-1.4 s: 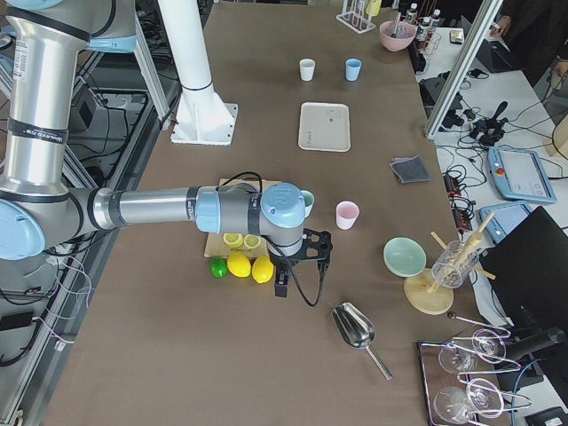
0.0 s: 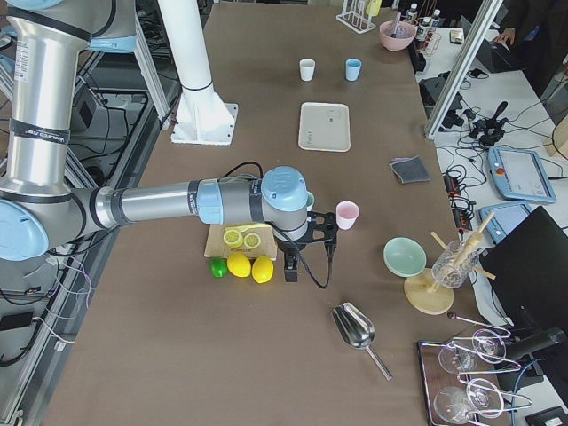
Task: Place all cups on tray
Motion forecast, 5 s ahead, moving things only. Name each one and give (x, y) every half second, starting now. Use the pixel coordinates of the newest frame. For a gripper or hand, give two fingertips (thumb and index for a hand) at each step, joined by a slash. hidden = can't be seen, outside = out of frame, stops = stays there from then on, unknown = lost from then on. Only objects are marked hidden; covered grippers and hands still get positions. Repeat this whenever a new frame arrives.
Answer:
white cup: (307, 69) (307, 69) (307, 69) (307, 69) (307, 69) (307, 69) (307, 69) (307, 69) (308, 75) (310, 89) (312, 99)
robot's left gripper: outside outside outside outside (322, 26)/(320, 31) (313, 47)/(311, 54) (310, 55)/(307, 61) (306, 62)/(305, 65) (310, 67)/(310, 67) (313, 81)/(313, 82) (311, 93)/(311, 93)
robot's right gripper: (295, 244)/(294, 276) (309, 238)/(312, 270) (312, 242)/(317, 274) (328, 229)/(328, 261) (341, 213)/(341, 240) stops

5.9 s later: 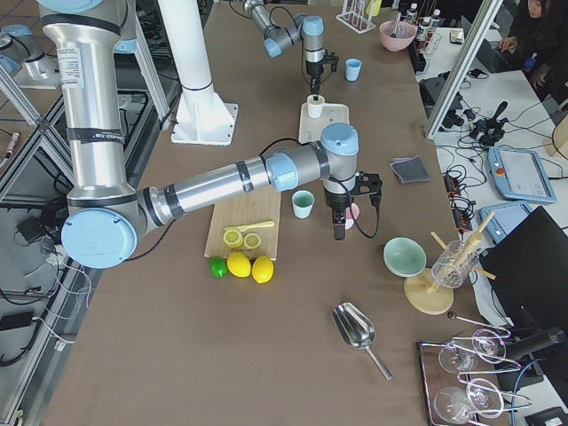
pink cup: (347, 215) (347, 215) (347, 215) (347, 215) (347, 215) (350, 204) (357, 174) (350, 148) (345, 132) stops
hand on the right: (532, 80)/(535, 88) (532, 80)/(535, 88) (524, 80)/(527, 88) (511, 81)/(515, 89) stops
robot's left gripper: (316, 99)/(315, 100) (330, 73)/(327, 81) (338, 31)/(332, 40) (338, 25)/(332, 35) (339, 26)/(333, 35) (339, 26)/(333, 35) (339, 27)/(333, 36) (338, 27)/(333, 36) (338, 27)/(333, 36) (338, 27)/(333, 36) (339, 37)/(334, 46)
robot's right gripper: (338, 213)/(339, 238) (345, 213)/(347, 237) (349, 207)/(350, 229) (352, 212)/(353, 233) (348, 213)/(348, 229) (347, 215)/(347, 216) (355, 180)/(354, 180) (347, 141)/(346, 142) (340, 135)/(338, 137) (350, 125)/(343, 137) (343, 141)/(338, 159)

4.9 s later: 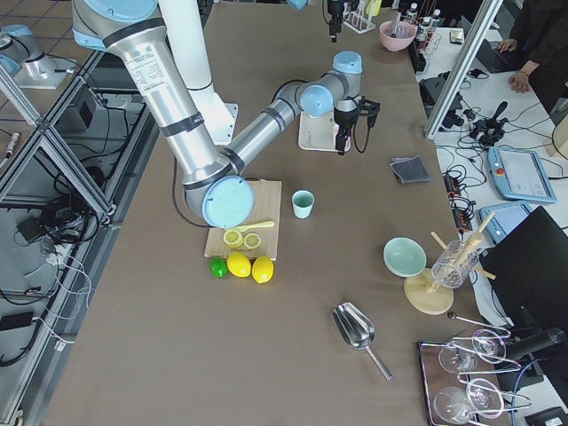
blue cup: hidden hidden hidden (353, 69) (353, 69) (353, 76) (349, 86) (341, 99) (335, 106) stops
robot's left gripper: (338, 34)/(333, 43) (349, 46)/(345, 55) (359, 51)/(356, 60) (356, 57)/(353, 66) (354, 64)/(352, 68) (357, 67)/(357, 67) (343, 90)/(343, 90) (336, 100)/(336, 101) (338, 98)/(337, 102) (347, 55)/(344, 64) (346, 29)/(341, 39)
robot's right gripper: (347, 136)/(341, 153) (331, 148)/(326, 169) (325, 157)/(322, 178) (325, 158)/(323, 180) (326, 159)/(323, 181) (324, 166)/(322, 189) (316, 184)/(316, 208) (312, 189)/(312, 213) (313, 191)/(312, 215) (311, 188)/(309, 211) (306, 193)/(305, 214)

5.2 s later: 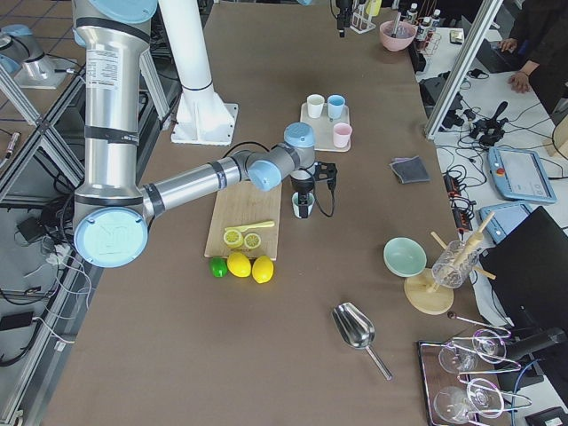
green cup: (303, 204) (303, 204) (307, 183) (312, 159) (317, 138) (321, 125) (321, 128) hidden hidden hidden (320, 130)
robot's left gripper: (346, 29)/(341, 38) (346, 30)/(340, 39) (345, 30)/(340, 39) (345, 31)/(340, 40) (345, 32)/(340, 41) (344, 33)/(339, 42) (344, 34)/(338, 43) (344, 23)/(340, 33) outside/(338, 1) outside outside
robot's right gripper: (305, 196)/(304, 217) (301, 200)/(302, 218) (302, 208)/(303, 211) (315, 177)/(315, 178) (314, 137)/(314, 138) (320, 124)/(319, 124) (324, 117)/(320, 126) (341, 124)/(337, 140) (349, 183)/(352, 206) (303, 265)/(307, 298) (277, 296)/(275, 331)

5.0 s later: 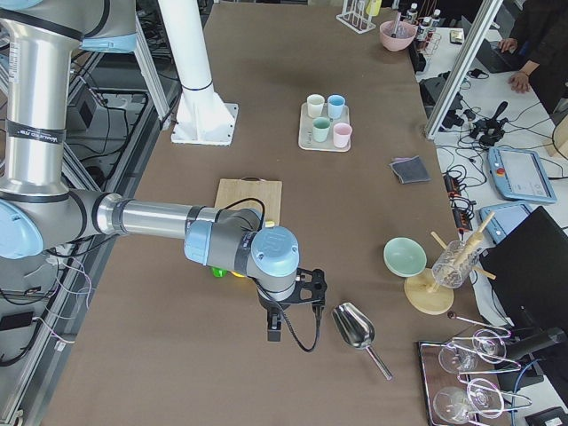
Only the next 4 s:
robot's right gripper: (277, 296)/(275, 331) (278, 291)/(279, 325) (279, 291)/(279, 324) stops

